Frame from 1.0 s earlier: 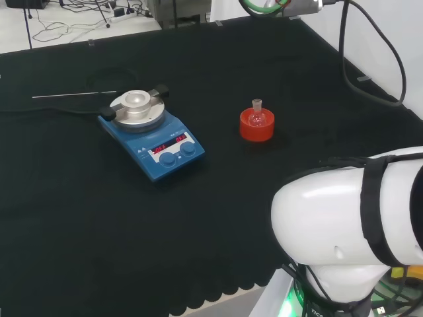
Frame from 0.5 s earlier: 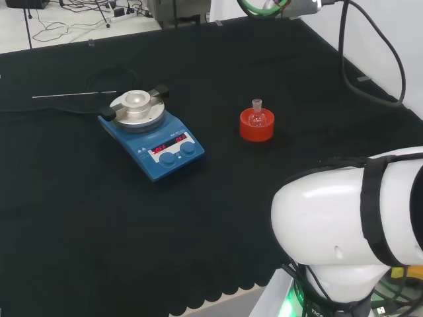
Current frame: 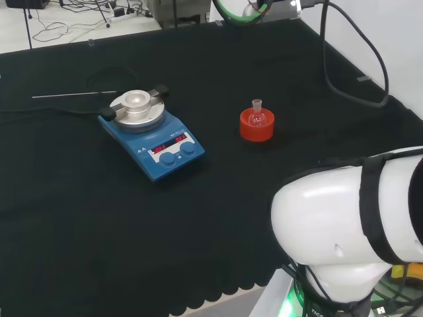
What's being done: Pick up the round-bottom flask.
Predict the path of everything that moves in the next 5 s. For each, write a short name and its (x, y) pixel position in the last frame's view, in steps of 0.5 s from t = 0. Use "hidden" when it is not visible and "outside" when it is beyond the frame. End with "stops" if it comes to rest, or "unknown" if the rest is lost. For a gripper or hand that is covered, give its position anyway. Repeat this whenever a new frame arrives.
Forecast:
robot's hand: outside outside (254, 9) (263, 40) (256, 53) (260, 79) (260, 85) (262, 95) (258, 103) (259, 104) (259, 107)

